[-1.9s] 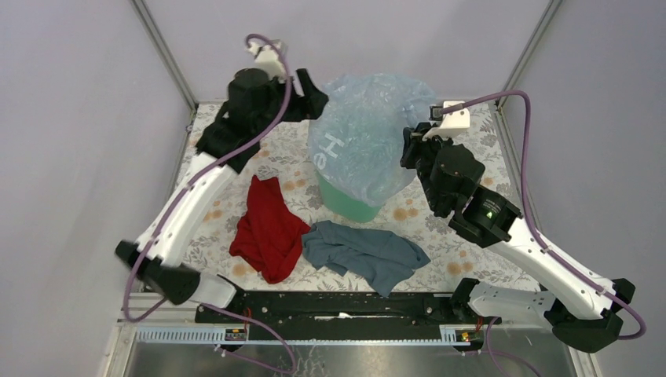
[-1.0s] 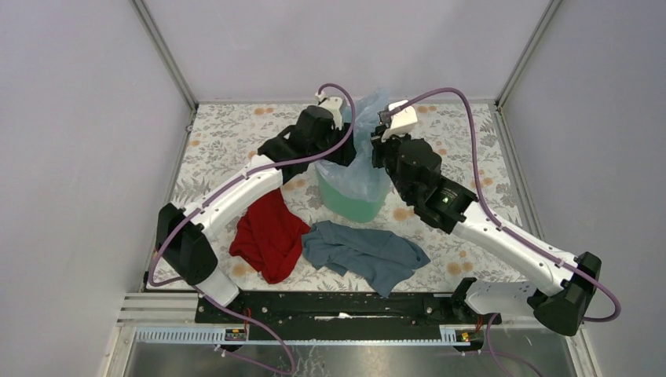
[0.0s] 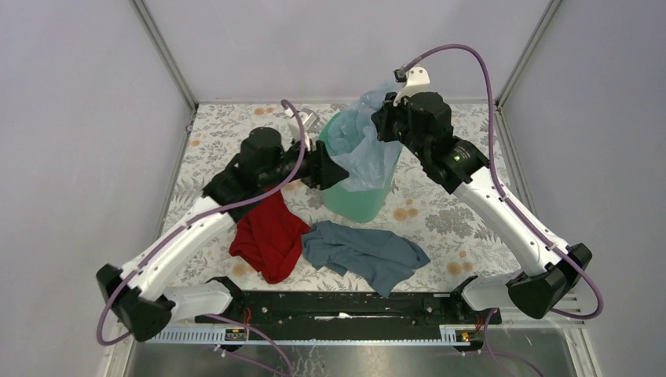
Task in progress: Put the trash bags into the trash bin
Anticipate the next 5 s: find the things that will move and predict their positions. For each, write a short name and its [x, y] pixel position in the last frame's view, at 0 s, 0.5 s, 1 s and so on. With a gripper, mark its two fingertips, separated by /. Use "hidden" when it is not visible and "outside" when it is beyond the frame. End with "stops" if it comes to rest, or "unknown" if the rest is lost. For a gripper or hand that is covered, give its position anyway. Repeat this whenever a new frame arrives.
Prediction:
translucent blue trash bag: [365, 141] [367, 137] [353, 141] [352, 141] [348, 154] [350, 151] [351, 150] [353, 155] [352, 152] [351, 147] [342, 146]
robot's left gripper: [339, 167]/[349, 172] [346, 156]/[361, 155] [310, 127]/[329, 128] [353, 86]/[370, 86] [360, 140]/[373, 142] [310, 89]/[341, 91] [340, 124]/[359, 121] [343, 121]/[361, 115] [346, 120]/[346, 120] [332, 117]/[332, 117] [272, 122]/[272, 122]
robot's right gripper: [374, 115]/[374, 115] [370, 122]/[370, 122] [352, 148]/[352, 148] [345, 159]/[345, 159] [349, 150]/[349, 150] [355, 144]/[355, 144] [352, 140]/[352, 140] [350, 140]/[350, 140] [351, 152]/[370, 149] [367, 153]/[379, 151] [397, 155]/[398, 154]

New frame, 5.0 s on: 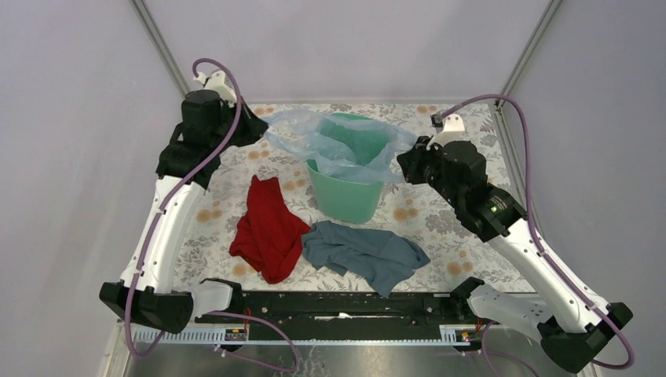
robot's left gripper: [267, 124]/[267, 124] [243, 138]/[272, 132] [284, 159]/[306, 150] [307, 146]/[307, 146] [273, 164]/[273, 164] [283, 174]/[283, 174] [284, 172]/[284, 172] [270, 166]/[270, 166] [277, 168]/[277, 168] stops
robot's right gripper: [398, 156]/[399, 156] [394, 160]/[395, 160] [389, 160]/[390, 160] [391, 162]/[392, 162] [401, 172]/[403, 172] [381, 182]/[409, 181] [371, 157]/[401, 154] [404, 139]/[404, 139] [389, 158]/[421, 156] [385, 183]/[403, 189] [389, 173]/[393, 175]

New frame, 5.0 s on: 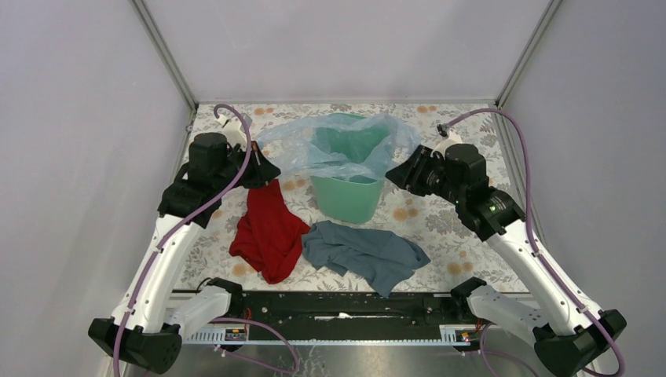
translucent blue trash bag: [337, 147] [342, 154] [342, 159] [339, 160] [339, 160] [342, 157] [347, 150] [349, 147] [349, 149] stops
robot's left gripper: [279, 170]/[279, 170] [277, 172]/[277, 172] [282, 172]/[292, 170] [250, 167]/[279, 166] [267, 133]/[296, 131] [282, 126]/[297, 124] [297, 120]/[300, 119] [293, 112]/[302, 109] [303, 107]/[305, 106] [305, 136]/[306, 136] [280, 145]/[301, 136]
robot's right gripper: [387, 173]/[394, 175] [398, 198]/[398, 198] [390, 204]/[402, 203] [396, 178]/[425, 170] [384, 149]/[407, 143] [393, 129]/[402, 128] [396, 123]/[397, 123] [399, 119]/[401, 119] [401, 117]/[403, 117] [397, 143]/[401, 143] [395, 145]/[422, 144]

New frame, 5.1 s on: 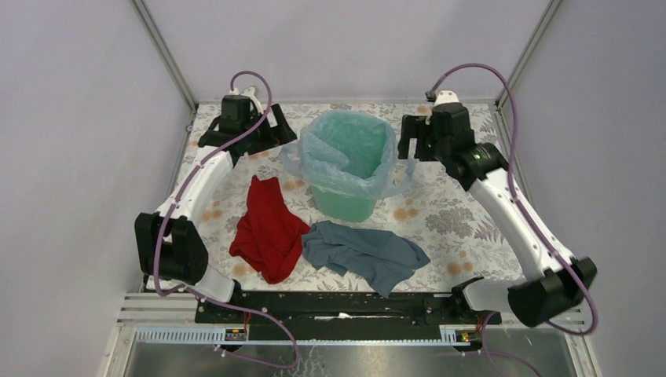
robot's left gripper: [270, 145]/[295, 136] [266, 157]/[287, 146] [300, 187]/[302, 185] [314, 202]/[315, 202] [321, 208]/[322, 206] [321, 210]/[323, 208] [325, 213]/[327, 211] [323, 215]/[325, 213] [322, 214]/[325, 212] [324, 208]/[327, 206] [325, 204]/[329, 201]
robot's right gripper: [399, 146]/[431, 146] [394, 174]/[423, 174] [397, 187]/[404, 188] [390, 192]/[404, 193] [393, 119]/[427, 118] [331, 171]/[357, 163] [338, 160]/[367, 152] [334, 130]/[361, 125] [346, 168]/[374, 161] [331, 172]/[358, 168] [334, 173]/[362, 165]

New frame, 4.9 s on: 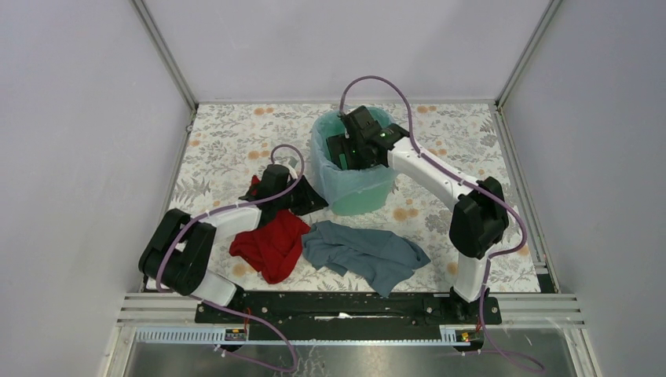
robot's left gripper: [324, 206]/[328, 203] [325, 202]/[329, 199] [323, 203]/[327, 200] [323, 201]/[328, 198] [324, 199]/[329, 196] [316, 197]/[327, 192] [301, 199]/[317, 193] [285, 181]/[307, 176] [276, 159]/[302, 157] [287, 181]/[311, 179] [281, 180]/[305, 178]
robot's right gripper: [336, 172]/[364, 164] [333, 176]/[359, 169] [349, 163]/[377, 155] [324, 166]/[350, 159] [347, 178]/[374, 169] [353, 173]/[381, 164] [347, 180]/[375, 172] [357, 159]/[388, 150] [375, 159]/[408, 149] [367, 227]/[392, 221] [350, 207]/[375, 206]

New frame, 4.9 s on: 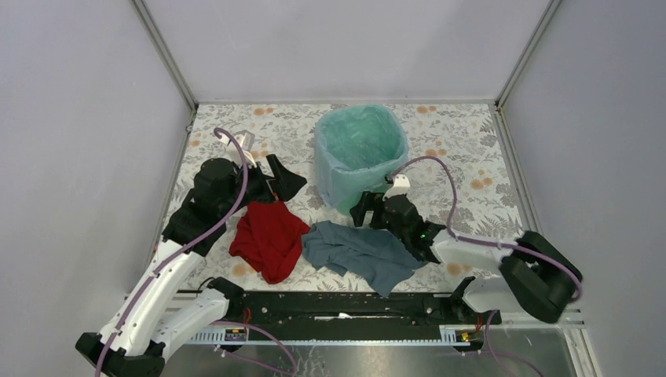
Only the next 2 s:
translucent blue trash bag: [359, 152] [351, 130] [346, 102] [345, 93] [346, 93]
green trash bin: [360, 159] [352, 137] [346, 109] [344, 101] [344, 102]
robot's left gripper: [281, 180]/[305, 178] [275, 181]/[299, 180] [268, 188]/[293, 188] [251, 170]/[280, 169] [220, 132]/[253, 130]
robot's right gripper: [351, 209]/[376, 208] [329, 169]/[354, 172] [326, 139]/[350, 146] [348, 147]/[376, 151] [434, 144]/[470, 140]

